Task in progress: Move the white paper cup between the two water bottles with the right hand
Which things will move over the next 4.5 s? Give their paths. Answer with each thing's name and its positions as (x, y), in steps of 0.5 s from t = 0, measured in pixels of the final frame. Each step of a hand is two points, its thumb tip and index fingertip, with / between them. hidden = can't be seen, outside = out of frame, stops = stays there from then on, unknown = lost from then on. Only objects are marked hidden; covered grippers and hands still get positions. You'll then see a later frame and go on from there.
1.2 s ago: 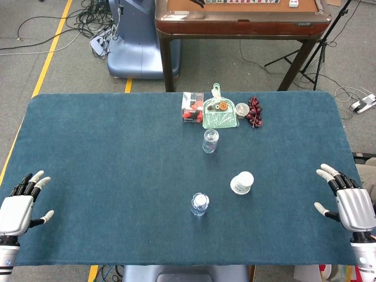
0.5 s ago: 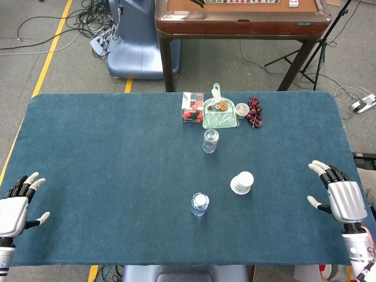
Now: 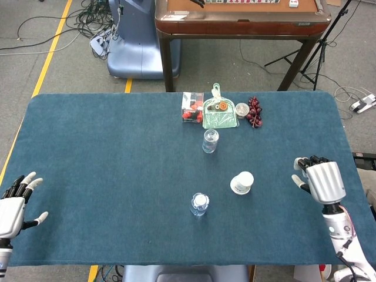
white paper cup: (242, 183) (242, 183) (242, 183) (239, 182) (230, 179) (218, 176) (207, 175) stops
left robot hand: (47, 213)/(42, 180) (44, 213)/(38, 179) (42, 213)/(36, 179) (41, 213)/(34, 179) (40, 213)/(33, 179) (38, 213)/(31, 180) (36, 213)/(29, 179) (36, 214)/(29, 180) (39, 215)/(32, 181) (41, 215)/(36, 181)
right robot hand: (293, 176)/(295, 166) (274, 177)/(278, 171) (261, 182)/(263, 176) (251, 184)/(252, 177) (241, 182)/(241, 175) (228, 179)/(227, 172) (217, 178)/(217, 172) (226, 180)/(224, 171) (264, 187)/(261, 171) (297, 190)/(297, 172)

